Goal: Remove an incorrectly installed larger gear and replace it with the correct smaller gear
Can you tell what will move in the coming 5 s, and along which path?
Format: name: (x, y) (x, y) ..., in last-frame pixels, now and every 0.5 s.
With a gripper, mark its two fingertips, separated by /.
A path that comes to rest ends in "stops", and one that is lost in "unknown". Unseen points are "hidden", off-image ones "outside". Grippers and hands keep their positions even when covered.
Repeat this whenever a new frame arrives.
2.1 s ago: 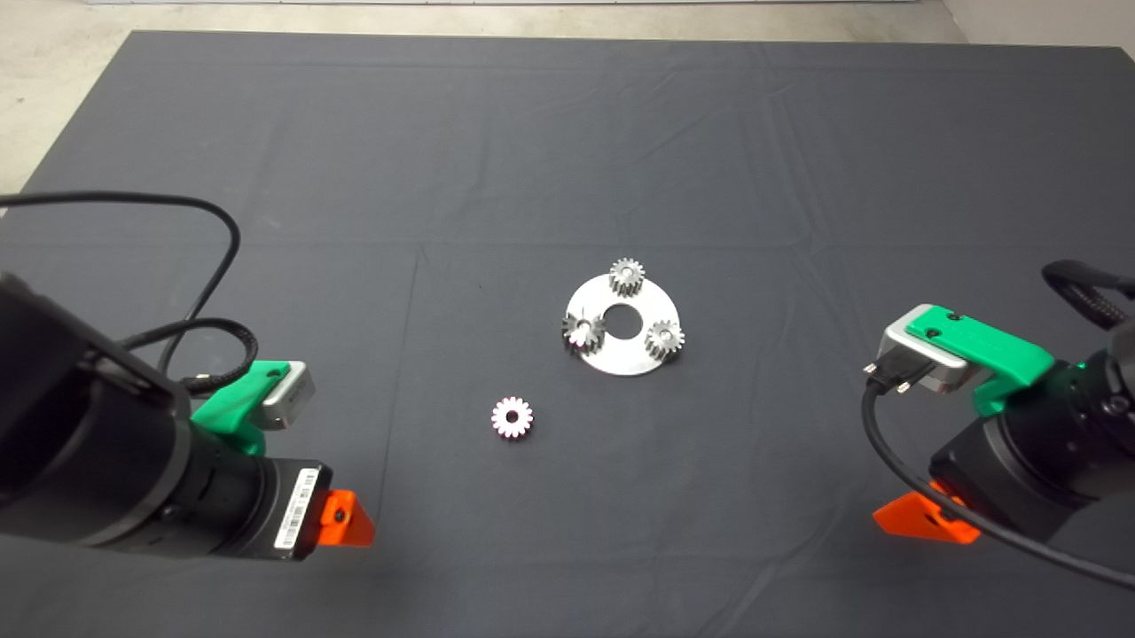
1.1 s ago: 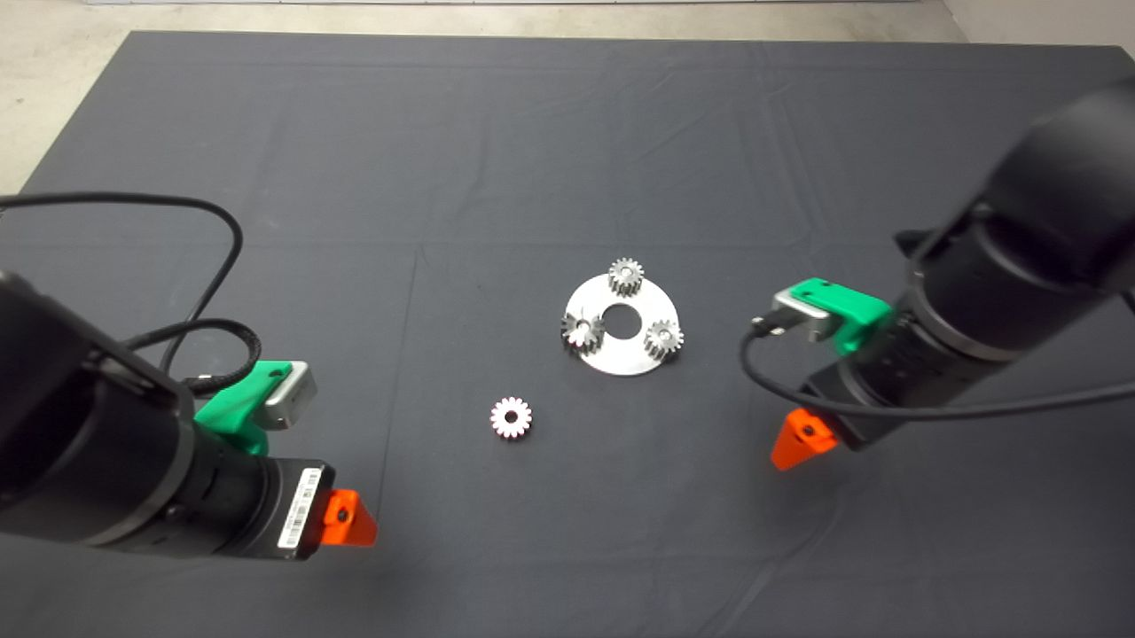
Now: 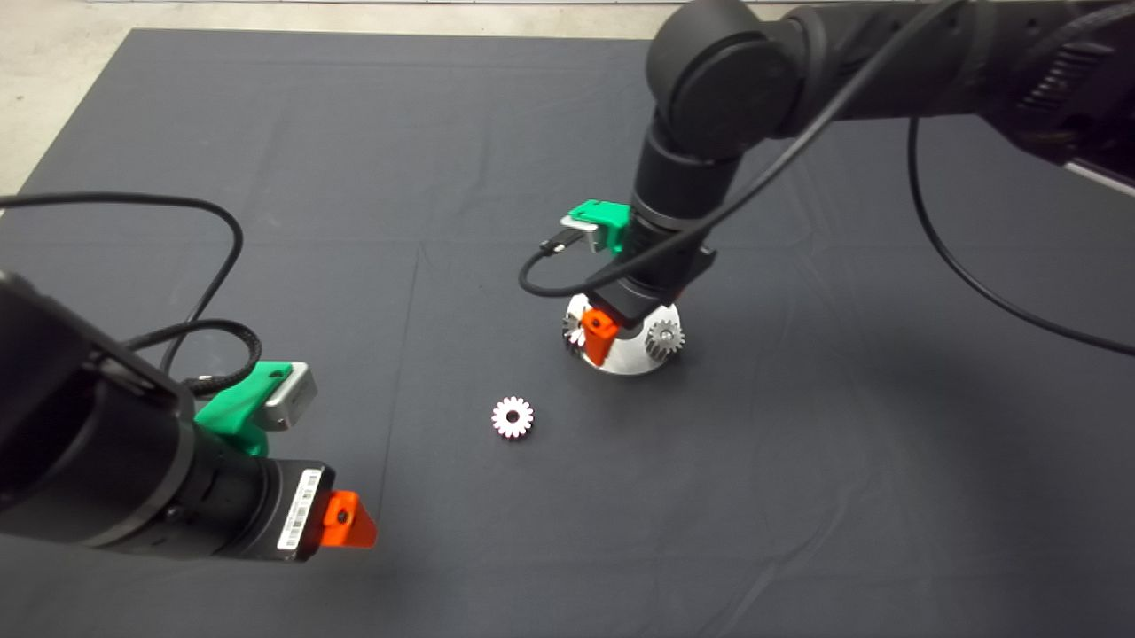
right gripper: (596, 367)/(592, 358) (569, 323)/(573, 314) (561, 332)/(581, 313) (558, 346)/(592, 313) (557, 361)/(600, 316) stops

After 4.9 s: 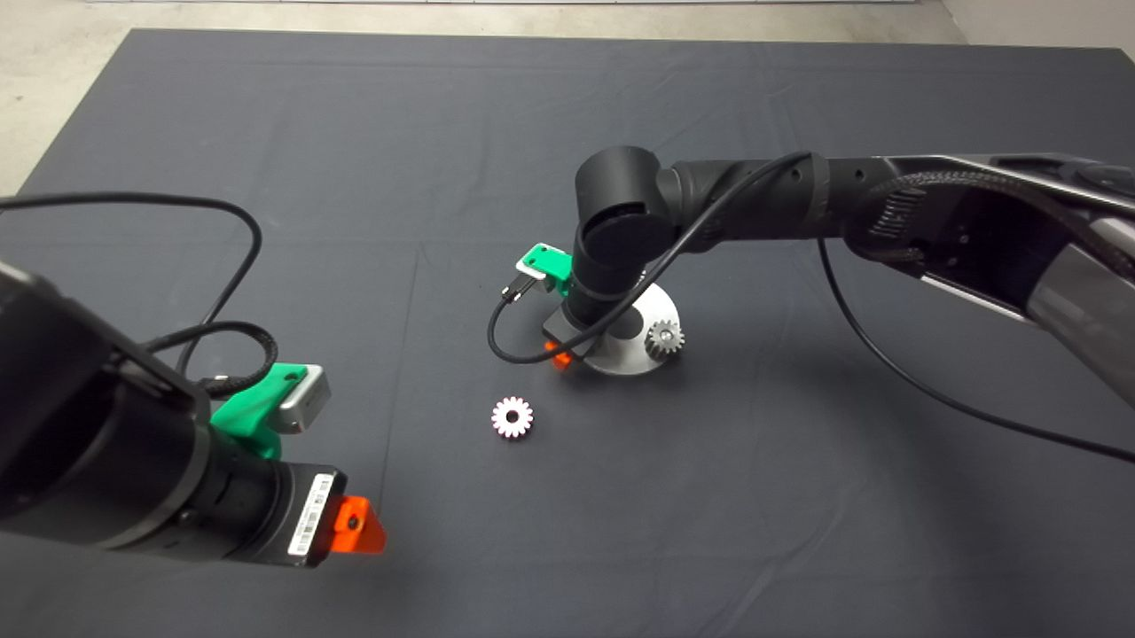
larger dark metal gear: (584, 331) (584, 331) (584, 331) (584, 331) (584, 331) (584, 331) (584, 331) (584, 331) (582, 327) (579, 308) hidden
right gripper: (560, 369)/(603, 321) (566, 361)/(603, 319) (568, 358)/(601, 319) (571, 356)/(598, 319) (573, 351)/(596, 319) (573, 350)/(596, 319) (573, 349)/(596, 319) (573, 349)/(596, 319) (571, 343)/(594, 313) (568, 322)/(592, 293) (578, 307)/(601, 278)

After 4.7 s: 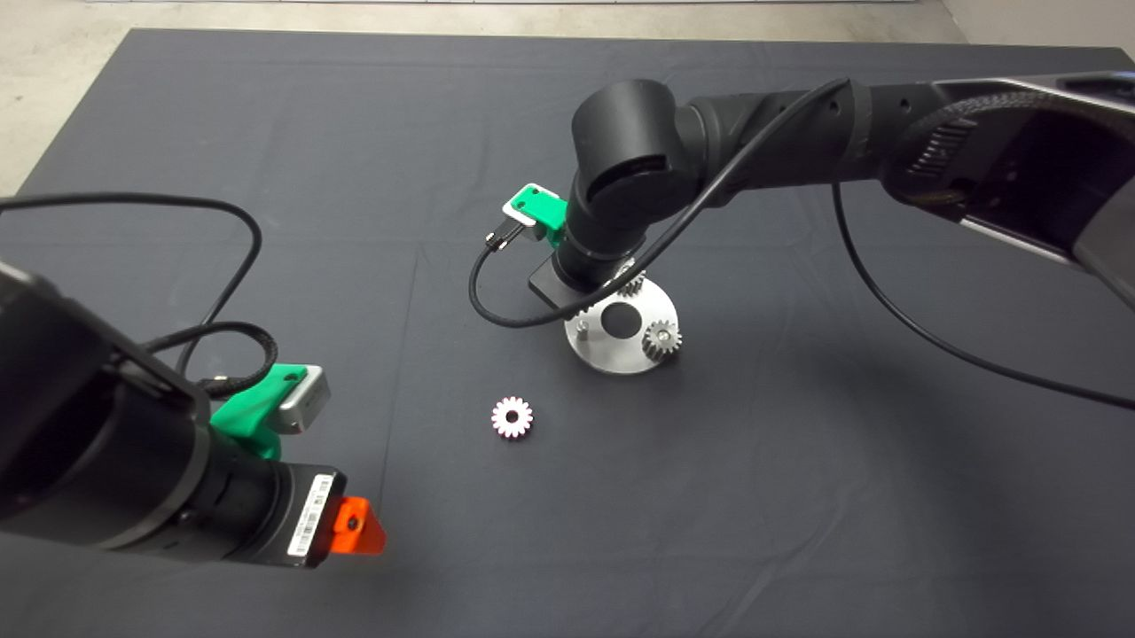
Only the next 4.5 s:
larger dark metal gear: (578, 298) hidden hidden (727, 330) (767, 339) (794, 348) (798, 375) (793, 389) (777, 389) (763, 393)
right gripper: (566, 312)/(591, 284) (588, 303)/(610, 273) (650, 321)/(668, 289) (707, 343)/(724, 310) (758, 357)/(774, 322) (784, 367)/(800, 330) (788, 395)/(804, 358) (782, 410)/(800, 373) (764, 409)/(785, 372) (748, 415)/(771, 378)

